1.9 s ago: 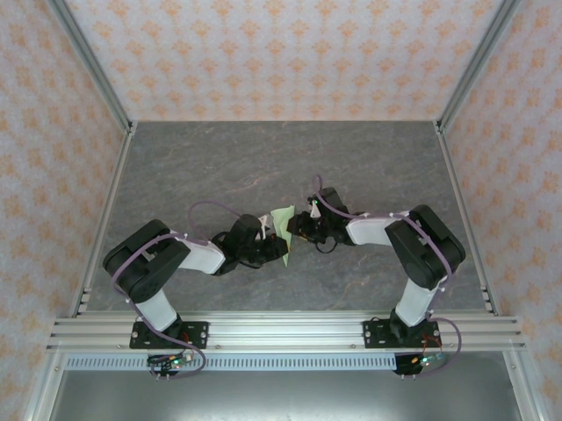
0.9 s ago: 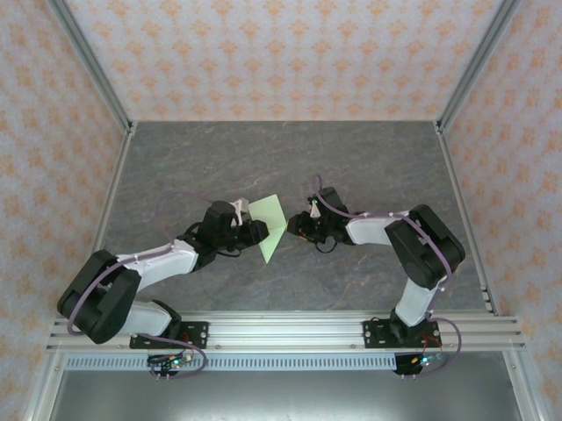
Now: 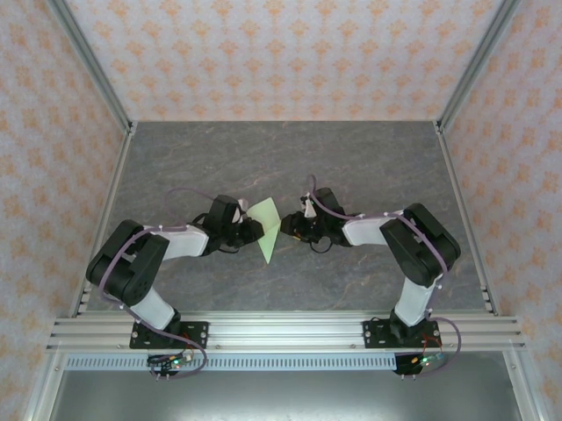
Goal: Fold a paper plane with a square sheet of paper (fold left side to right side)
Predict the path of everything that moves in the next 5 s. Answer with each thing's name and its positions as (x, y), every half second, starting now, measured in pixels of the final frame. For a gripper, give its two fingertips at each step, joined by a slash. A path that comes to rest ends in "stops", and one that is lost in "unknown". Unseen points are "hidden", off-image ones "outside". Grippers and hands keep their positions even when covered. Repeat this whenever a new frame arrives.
robot's right gripper: (280, 229)/(288, 232) (267, 228)/(276, 231) (267, 227)/(275, 231) (266, 227)/(275, 230) (266, 228)/(275, 231) (265, 227)/(273, 230) stops

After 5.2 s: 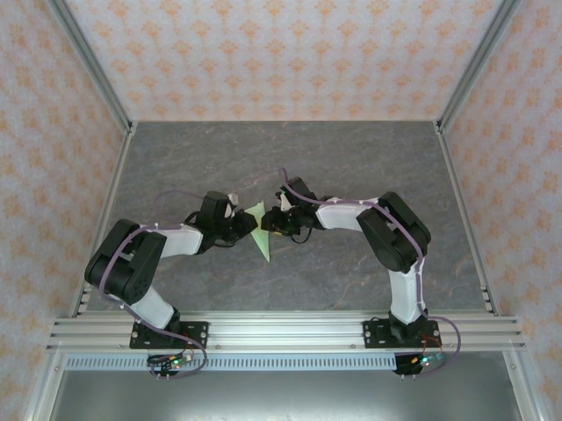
robot's right gripper: (263, 229)/(270, 231) (263, 229)/(271, 231) (269, 244)/(278, 243) (262, 251)/(269, 248) (264, 253)/(271, 249) (265, 253)/(270, 249) (267, 252)/(271, 250) (268, 253)/(270, 252) (268, 253)/(271, 251) (266, 243)/(276, 239) (267, 226)/(278, 229)

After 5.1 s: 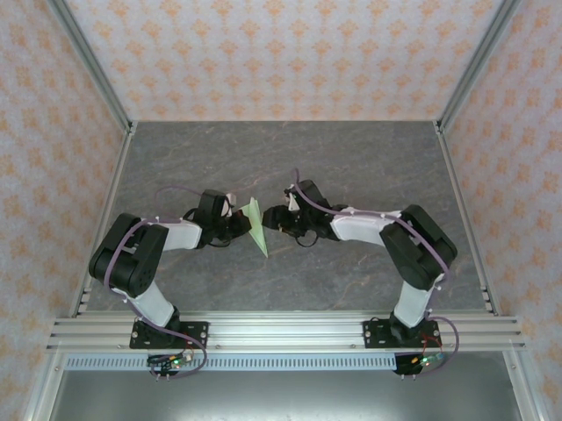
robot's right gripper: (263, 222)/(276, 227) (244, 187)/(262, 197) (245, 197)/(258, 204) (243, 198)/(257, 205) (242, 202)/(258, 208) (242, 202)/(258, 208) (242, 203)/(258, 208) (242, 203)/(258, 208) (241, 202)/(258, 208) (262, 208)/(271, 211) (250, 242)/(255, 244)

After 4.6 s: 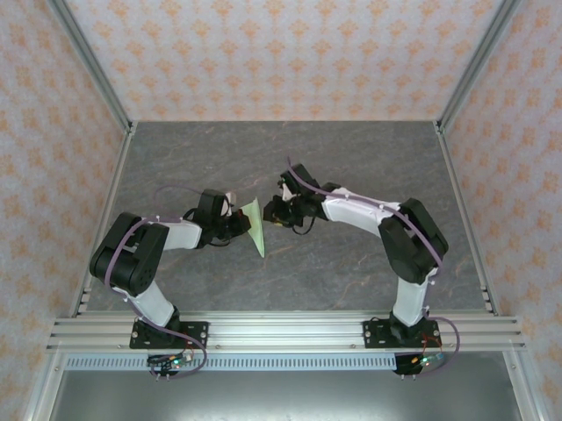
robot's right gripper: (264, 219)/(271, 221) (249, 244)/(255, 245) (251, 247)/(257, 248) (254, 249)/(260, 251) (249, 248)/(255, 249) (254, 249)/(260, 250) (251, 251)/(257, 251) (254, 251)/(260, 251) (258, 227)/(267, 230) (245, 211)/(260, 218) (240, 209)/(256, 216)

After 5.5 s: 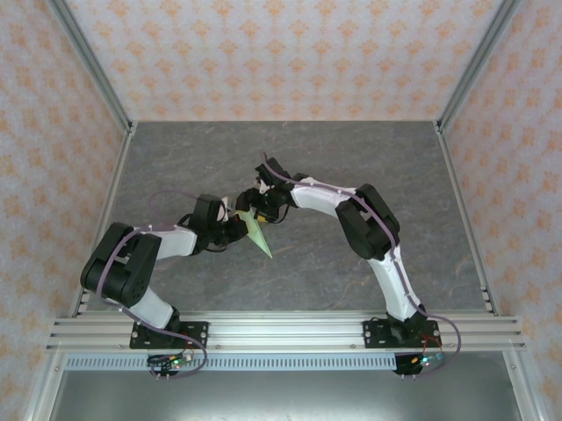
robot's left gripper: (247, 230)/(247, 230) (247, 232)/(247, 232) (248, 231)/(248, 231) (250, 229)/(250, 229) (250, 228)/(250, 228) (251, 227)/(251, 227) (251, 226)/(251, 226) (251, 225)/(251, 225) (250, 224)/(251, 224) (250, 217)/(250, 217) (259, 216)/(259, 216)
robot's right gripper: (238, 212)/(255, 218) (238, 212)/(254, 218) (240, 210)/(257, 216) (262, 213)/(266, 214) (255, 234)/(259, 235) (255, 236)/(259, 237) (255, 238)/(259, 238) (255, 238)/(258, 239) (259, 240)/(260, 240) stops

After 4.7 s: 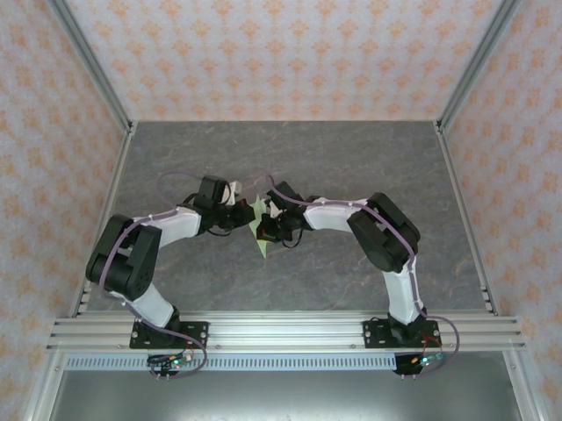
robot's right gripper: (259, 240)/(260, 240) (259, 240)/(260, 240) (260, 240)/(260, 240) (256, 243)/(257, 244) (256, 247)/(257, 248) (255, 248)/(256, 248) (255, 248)/(255, 249) (260, 249)/(261, 250) (260, 252)/(260, 252) (259, 253)/(260, 253) (268, 249)/(268, 249)

